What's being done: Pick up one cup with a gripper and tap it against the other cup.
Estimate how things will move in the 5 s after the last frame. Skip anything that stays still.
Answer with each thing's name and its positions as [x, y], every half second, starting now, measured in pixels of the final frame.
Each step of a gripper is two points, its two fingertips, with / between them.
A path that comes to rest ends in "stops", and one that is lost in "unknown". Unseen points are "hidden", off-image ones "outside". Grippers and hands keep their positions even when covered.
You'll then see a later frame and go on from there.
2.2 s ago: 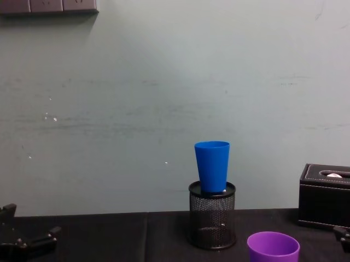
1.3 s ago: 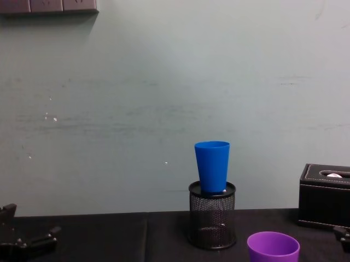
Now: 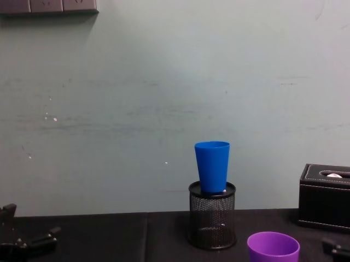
robot's right gripper: [326, 244]/outside outside outside/[338, 250] outside/[320, 250] outside/[302, 248] outside/[290, 244] outside/[286, 242] [249, 261]/[284, 240] [250, 261]/[282, 241] [253, 258]/[279, 242] [253, 258]/[279, 242]

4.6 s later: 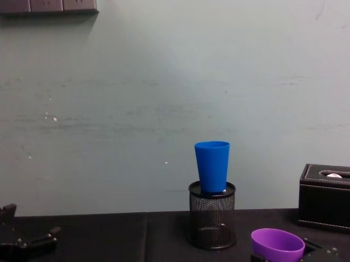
purple plastic cup: [277, 251] [277, 251] [277, 250] [276, 244] [277, 234] [282, 222] [286, 213] [286, 214] [285, 214] [277, 204] [266, 193]
robot's right gripper: [253, 258]/[279, 242] [253, 258]/[279, 242] [253, 258]/[279, 242] [253, 249]/[279, 232] [252, 233]/[278, 217] [258, 216]/[284, 200] [261, 205]/[287, 190] [261, 206]/[287, 191] [261, 206]/[287, 191] [257, 198]/[283, 185] [244, 186]/[271, 175]

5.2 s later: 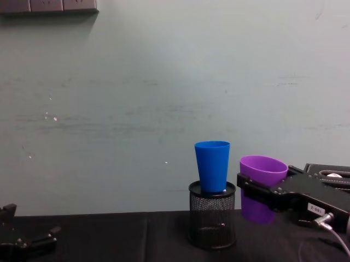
purple plastic cup: [262, 188] [255, 178] [248, 168] [244, 165] [241, 162] [239, 159] [236, 157] [238, 156] [246, 159] [253, 165] [254, 165]
robot's right gripper: [240, 180]/[267, 169] [232, 167]/[259, 158] [227, 159]/[252, 150] [225, 158]/[250, 149] [222, 155]/[247, 146] [221, 151]/[245, 143] [218, 149]/[242, 141] [218, 147]/[242, 138] [227, 151]/[251, 142] [235, 158]/[259, 149] [235, 158]/[259, 148]

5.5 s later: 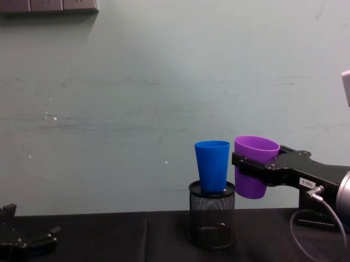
purple plastic cup: [254, 166] [254, 166] [254, 166] [254, 166] [254, 166] [254, 166] [254, 166] [254, 166] [255, 167] [259, 175] [263, 195]
robot's right gripper: [235, 158]/[259, 148] [235, 158]/[259, 148] [235, 158]/[259, 148] [235, 158]/[259, 148] [235, 158]/[259, 148] [235, 158]/[259, 148] [235, 158]/[259, 148] [235, 158]/[259, 148] [235, 158]/[259, 148] [240, 163]/[264, 154] [241, 185]/[265, 173]

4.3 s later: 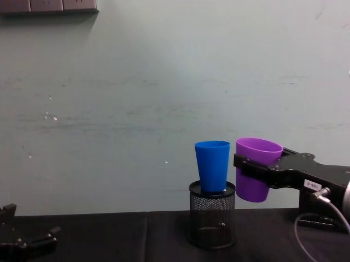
purple plastic cup: [256, 168] [262, 186] [263, 211] [264, 231] [266, 245] [267, 245] [266, 248] [266, 250] stops
robot's right gripper: [236, 159]/[260, 150] [242, 172]/[267, 162] [238, 203]/[262, 188] [241, 227]/[265, 212] [244, 252]/[268, 237] [244, 248]/[267, 232] [244, 255]/[267, 238] [243, 259]/[266, 241] [244, 258]/[267, 241] [244, 258]/[267, 241] [241, 261]/[270, 239]

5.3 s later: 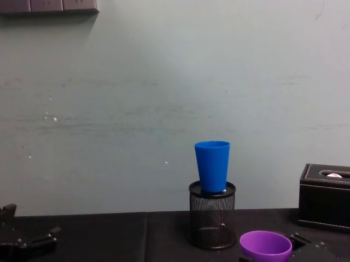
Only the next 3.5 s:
robot's right gripper: [240, 261]/[272, 238] [239, 260]/[270, 237] [240, 239]/[272, 216] [250, 219]/[283, 200] [276, 203]/[314, 190] [292, 213]/[332, 202] [296, 229]/[336, 218] [296, 229]/[336, 218]

